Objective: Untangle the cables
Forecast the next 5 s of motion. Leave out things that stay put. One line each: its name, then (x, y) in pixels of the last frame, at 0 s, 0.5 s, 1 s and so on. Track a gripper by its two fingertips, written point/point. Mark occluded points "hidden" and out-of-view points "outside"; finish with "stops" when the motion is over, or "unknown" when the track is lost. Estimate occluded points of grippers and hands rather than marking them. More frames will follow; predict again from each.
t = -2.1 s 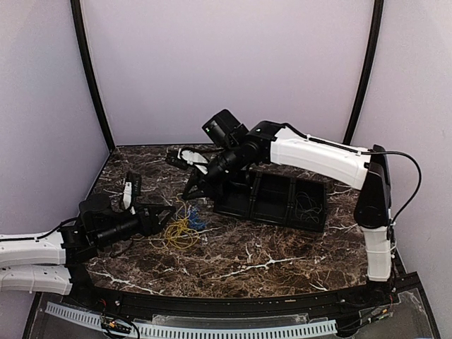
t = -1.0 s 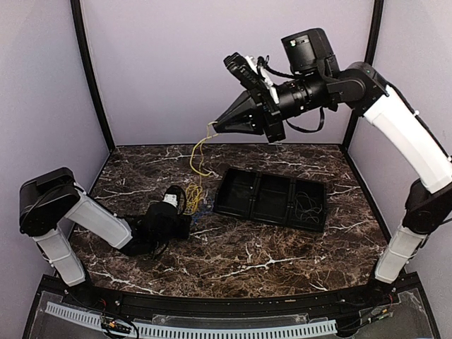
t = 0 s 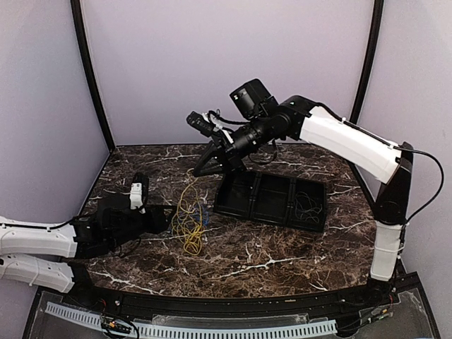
yellow cable: (188, 208) (188, 202) (202, 182) (231, 151) (253, 140) (270, 128) (281, 120) (322, 109) (365, 107) (352, 113) (356, 112)
yellow cable: (187, 225) (189, 225) (193, 229) (194, 234) (186, 233) (179, 228) (179, 217) (176, 218) stops
yellow cable: (191, 238) (191, 239) (194, 241) (194, 243) (184, 247) (173, 247) (169, 241) stops
blue cable: (194, 218) (195, 217) (198, 218) (199, 219) (195, 223) (188, 226) (183, 227) (181, 227) (182, 226) stops
robot's left gripper: (163, 208)/(176, 209) (176, 215)/(188, 222) (202, 214)/(206, 217) (200, 223)/(202, 224) (188, 228)/(190, 229) (175, 225)/(179, 227) (171, 225)/(174, 227) (169, 226)/(170, 227) (168, 226)/(177, 230) (168, 211)/(181, 215) (163, 213)/(177, 216)
robot's right gripper: (195, 172)/(195, 172) (194, 164)/(194, 164) (201, 158)/(201, 158) (280, 70)/(280, 70) (314, 65)/(314, 64) (354, 45)/(354, 45) (375, 33)/(375, 33) (393, 29)/(393, 29) (385, 55)/(385, 55) (387, 45)/(387, 45) (385, 38)/(385, 38)

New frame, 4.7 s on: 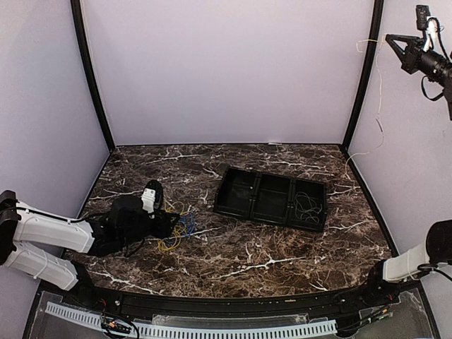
yellow cable: (370, 102) (343, 121) (336, 140) (325, 155) (320, 160) (316, 169) (310, 135) (282, 143) (280, 159) (270, 176) (267, 187)
robot's right gripper: (386, 37)/(387, 37) (384, 38)/(384, 38) (374, 67)/(374, 67) (349, 107)/(349, 107) (339, 107)/(339, 107) (339, 123)/(339, 123) (340, 54)/(340, 54) (322, 54)/(322, 54) (302, 98)/(302, 98) (270, 136)/(270, 136) (270, 170)/(270, 170)

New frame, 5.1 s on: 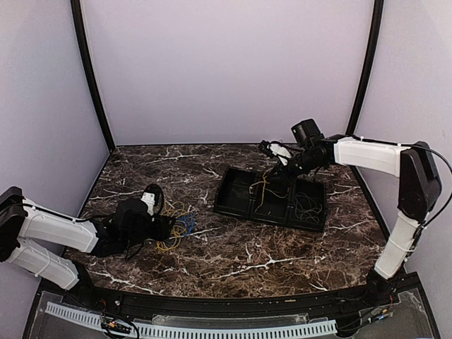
yellow cable: (174, 220) (174, 220) (174, 220) (174, 220) (174, 220) (173, 220) (171, 220) (171, 220) (171, 220) (171, 218) (165, 196)
robot's left gripper: (160, 217)/(174, 219) (157, 218)/(171, 221) (156, 217)/(171, 220) (155, 217)/(169, 220) (152, 217)/(167, 219) (155, 213)/(172, 214) (154, 202)/(168, 201) (146, 212)/(161, 210) (132, 216)/(149, 213) (138, 204)/(153, 201) (159, 189)/(170, 189)
robot's right gripper: (267, 179)/(267, 179) (265, 197)/(265, 197) (276, 188)/(276, 188) (276, 189)/(276, 189) (273, 193)/(274, 192) (270, 174)/(275, 166) (223, 184)/(225, 179) (181, 201)/(184, 195) (180, 207)/(182, 202) (178, 200)/(178, 199) (169, 166)/(169, 166)

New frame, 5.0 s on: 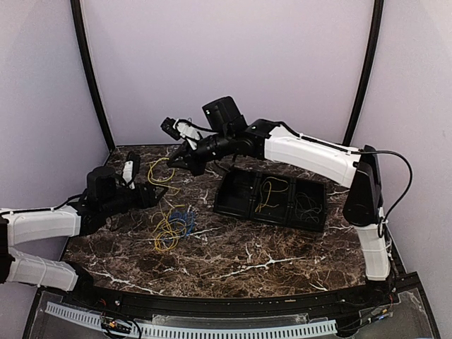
yellow cable: (165, 196) (171, 196) (196, 161) (238, 135) (224, 149) (208, 165) (199, 170) (199, 169) (199, 170) (186, 183) (165, 152)
robot's left gripper: (156, 188)/(168, 188) (174, 213)/(180, 213) (174, 218)/(180, 217) (173, 218)/(178, 217) (164, 221)/(167, 221) (157, 193)/(169, 195) (183, 185)/(194, 193) (198, 199)/(204, 205) (201, 203)/(202, 205) (181, 155)/(182, 155) (162, 107)/(162, 108)
robot's right gripper: (168, 165)/(168, 164) (173, 153)/(173, 153) (224, 82)/(224, 82) (291, 44)/(291, 44) (303, 37)/(303, 37) (248, 102)/(248, 102) (219, 109)/(218, 109) (217, 109)/(217, 109) (214, 112)/(214, 111) (214, 149)/(215, 141) (192, 204)/(193, 191)

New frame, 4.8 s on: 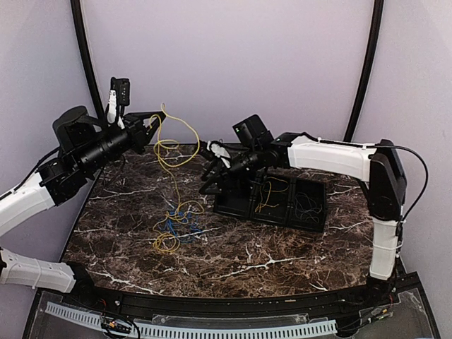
yellow cable: (174, 157) (146, 141) (124, 109) (143, 116) (178, 139) (215, 144) (251, 145) (269, 164) (270, 179) (272, 197) (273, 194)
blue cable: (182, 227) (187, 232) (189, 236) stops
robot's left gripper: (164, 115)/(164, 115) (151, 90)/(151, 90) (112, 19)/(112, 19) (140, 45)/(141, 45) (178, 85)/(178, 85) (215, 106)/(215, 106) (260, 102)/(260, 102) (278, 128)/(278, 128) (280, 148)/(280, 148) (275, 181)/(275, 181) (269, 169)/(269, 169)
robot's right gripper: (200, 193)/(203, 180) (180, 207)/(181, 200) (183, 222)/(184, 221) (202, 199)/(203, 185) (284, 174)/(288, 164) (335, 173)/(344, 169) stops

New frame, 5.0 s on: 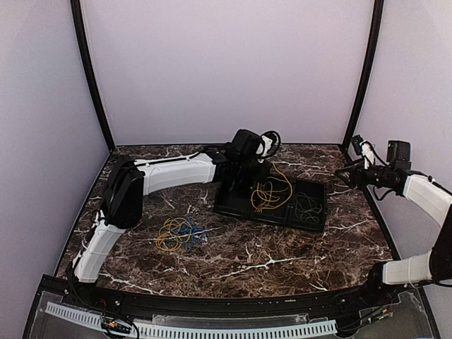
robot's left gripper: (267, 167)/(267, 167) (263, 173)/(263, 173) (262, 176)/(272, 183) (220, 172)/(234, 181) (195, 188)/(209, 196) (178, 198)/(193, 205) (151, 211)/(169, 215) (146, 228)/(163, 228) (145, 230)/(159, 226) (147, 230)/(161, 226) (149, 231)/(163, 229)
robot's right gripper: (336, 172)/(345, 166) (334, 175)/(342, 169) (302, 178)/(307, 172) (285, 190)/(290, 183) (278, 189)/(278, 189) (268, 190)/(268, 190) (276, 165)/(281, 157) (212, 192)/(214, 181) (180, 225)/(182, 215) (179, 221)/(180, 217) (180, 219)/(180, 219)

